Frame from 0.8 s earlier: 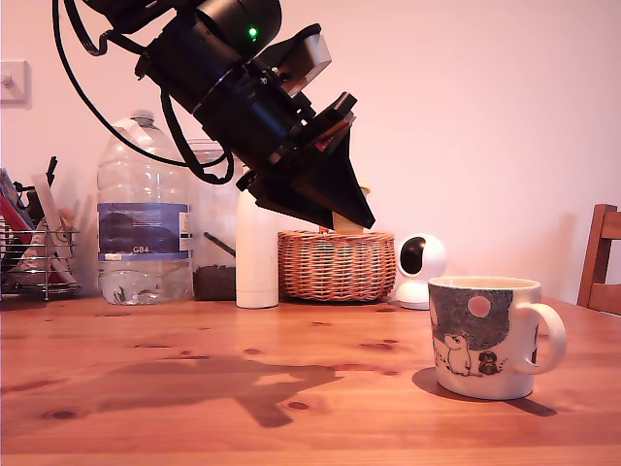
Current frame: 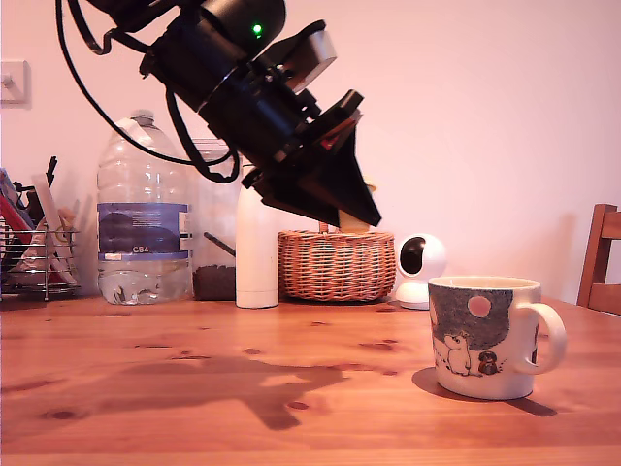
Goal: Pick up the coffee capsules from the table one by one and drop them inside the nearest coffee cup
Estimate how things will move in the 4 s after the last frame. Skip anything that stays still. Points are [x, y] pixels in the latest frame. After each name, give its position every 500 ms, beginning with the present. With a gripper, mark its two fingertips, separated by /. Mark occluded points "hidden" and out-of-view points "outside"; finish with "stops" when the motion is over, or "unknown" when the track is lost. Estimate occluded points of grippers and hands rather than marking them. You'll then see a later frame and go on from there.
yellow coffee capsule: [356, 206] [408, 161] [443, 189] [478, 217] hidden hidden hidden hidden hidden
gripper: [361, 226]/[378, 221] [412, 185]/[431, 179] [444, 202]/[465, 198] [475, 243]/[497, 243] [474, 283]/[496, 284] [472, 283]/[498, 285] [473, 277]/[516, 279] [506, 233]/[510, 232] [433, 100]/[434, 99]

